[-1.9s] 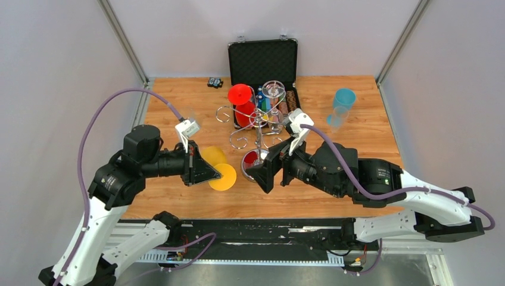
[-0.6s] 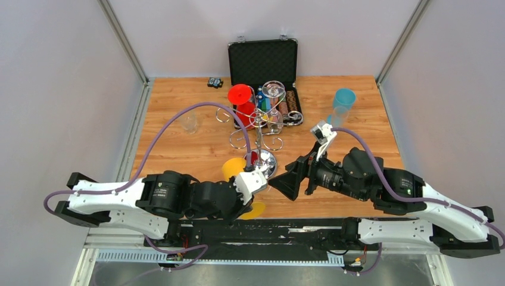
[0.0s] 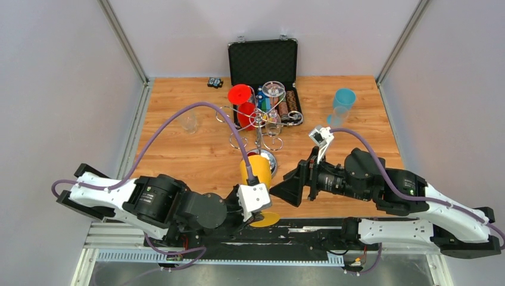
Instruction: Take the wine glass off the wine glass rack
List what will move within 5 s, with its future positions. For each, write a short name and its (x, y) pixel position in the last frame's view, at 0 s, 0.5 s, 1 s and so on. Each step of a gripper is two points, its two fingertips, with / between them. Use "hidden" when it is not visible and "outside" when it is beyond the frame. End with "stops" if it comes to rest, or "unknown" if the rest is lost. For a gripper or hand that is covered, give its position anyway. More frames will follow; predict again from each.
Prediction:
yellow plastic wine glass: (259, 185) (265, 169) (259, 154) (257, 147) (259, 145) (266, 142) (273, 139) (292, 133) (273, 133) (272, 137) (268, 138)
robot's left gripper: (263, 216)/(263, 216) (267, 206)/(267, 206) (251, 191)/(251, 191) (253, 193)/(253, 193) (258, 191)/(258, 191) (260, 185)/(260, 188) (253, 169)/(263, 206) (248, 154)/(263, 190) (238, 134)/(254, 165) (230, 119)/(247, 142) (234, 119)/(249, 136)
robot's right gripper: (270, 189)/(283, 177) (272, 184)/(283, 173) (259, 176)/(271, 168) (250, 169)/(259, 163) (246, 169)/(251, 165) (249, 168)/(249, 168) (263, 166)/(264, 165) (284, 155)/(285, 154) (279, 148)/(280, 146) (285, 146)/(286, 144) (283, 142)/(284, 140)

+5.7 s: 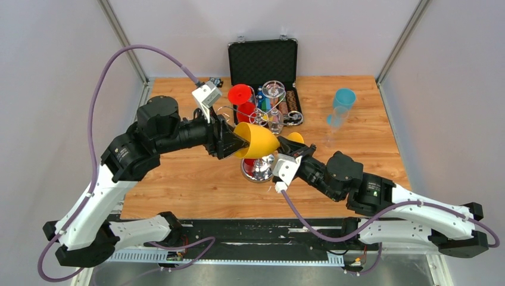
yellow plastic wine glass: (264, 141) (263, 142) (246, 133) (221, 119) (187, 108) (182, 120) (198, 132) (202, 138) (201, 138) (202, 131) (200, 128)
robot's left gripper: (239, 132)/(248, 142) (243, 138)/(243, 138) (233, 132)/(233, 132) (198, 118)/(198, 118) (169, 112)/(169, 112) (169, 125)/(169, 125) (183, 132)/(183, 132) (188, 135)/(188, 135) (187, 135)/(187, 135) (187, 127)/(188, 127) (183, 126)/(192, 126)
robot's right gripper: (277, 141)/(278, 139) (278, 140)/(279, 138) (276, 143)/(283, 131) (287, 140)/(298, 124) (286, 146)/(298, 129) (278, 144)/(293, 126) (274, 149)/(289, 131) (280, 155)/(296, 138) (281, 162)/(295, 145) (284, 165)/(298, 148) (291, 165)/(306, 148)

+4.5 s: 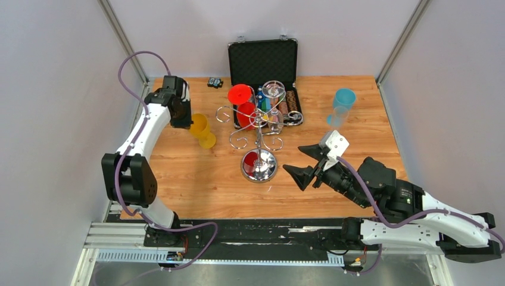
robot's left gripper: (187, 127)/(188, 127) (183, 127)/(193, 126) (179, 122)/(195, 120) (179, 121)/(200, 120) (188, 127)/(208, 127) (195, 131)/(213, 134) (207, 125)/(218, 127) (216, 117)/(222, 112) (221, 112)/(222, 111) stops
robot's right gripper: (284, 165)/(298, 148) (292, 165)/(306, 148) (294, 166)/(311, 146) (287, 158)/(307, 138) (279, 130)/(303, 116) (282, 100)/(306, 93) (278, 97)/(299, 92) (279, 95)/(299, 90) (280, 92)/(300, 88) (281, 88)/(299, 86) (278, 86)/(293, 88)

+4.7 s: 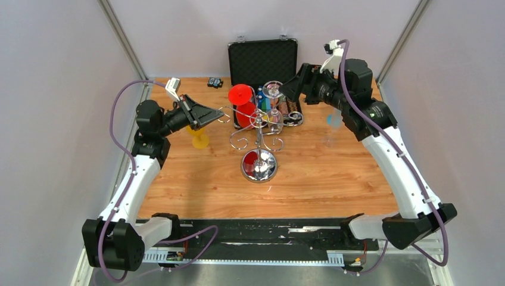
robot's right gripper: (281, 87)/(298, 87) (276, 86)/(290, 88) (273, 84)/(285, 87) (271, 82)/(282, 84) (270, 83)/(279, 87) (270, 84)/(276, 87) (270, 86)/(275, 89) (271, 88)/(273, 89) (272, 88)/(272, 89) (276, 89)/(276, 89) (285, 89)/(286, 89)

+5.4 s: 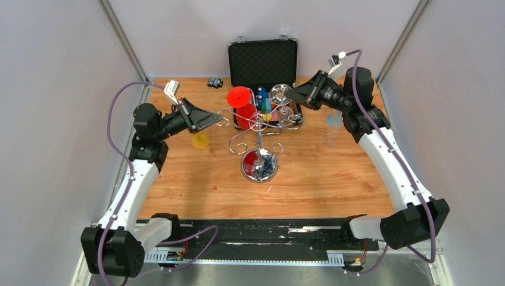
clear wine glass: (284, 109) (276, 107) (268, 102) (271, 96) (284, 92) (294, 91) (301, 91) (308, 99) (311, 107) (293, 106) (257, 111)
robot's left gripper: (222, 117)/(222, 117) (221, 116)/(221, 116) (221, 117)/(221, 117) (222, 116)/(222, 116) (222, 115)/(222, 115) (221, 121)/(225, 118) (215, 121)/(222, 121) (210, 129)/(218, 133) (210, 136)/(218, 138) (211, 140)/(215, 144) (210, 142)/(212, 148)
robot's right gripper: (286, 92)/(287, 93) (274, 97)/(275, 97) (269, 87)/(269, 87) (273, 78)/(273, 79) (287, 72)/(287, 72) (296, 77)/(297, 78) (305, 86)/(306, 87) (315, 101)/(316, 100) (314, 115)/(315, 115) (301, 125)/(301, 124) (276, 146)/(276, 144)

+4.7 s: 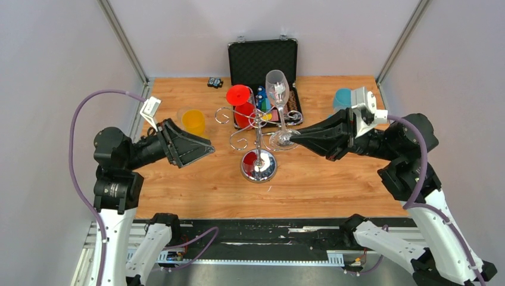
clear wine glass: (279, 105) (238, 117) (217, 119) (205, 121) (198, 124) (196, 125) (199, 131) (209, 145) (220, 164) (225, 183) (230, 198)
robot's left gripper: (210, 141)/(214, 147) (209, 143)/(211, 149) (209, 145)/(210, 151) (210, 142)/(211, 148) (210, 141)/(210, 144) (210, 142)/(210, 142) (211, 146)/(211, 146) (217, 161)/(217, 161) (226, 183)/(226, 183) (228, 205)/(228, 205) (225, 214)/(225, 214)
robot's right gripper: (291, 135)/(291, 133) (251, 163)/(251, 161) (228, 170)/(228, 168) (215, 174)/(215, 173) (208, 176)/(208, 174) (206, 176)/(206, 174) (214, 180)/(216, 165) (237, 166)/(244, 144) (246, 170)/(252, 148) (259, 180)/(261, 156) (256, 198)/(254, 177)

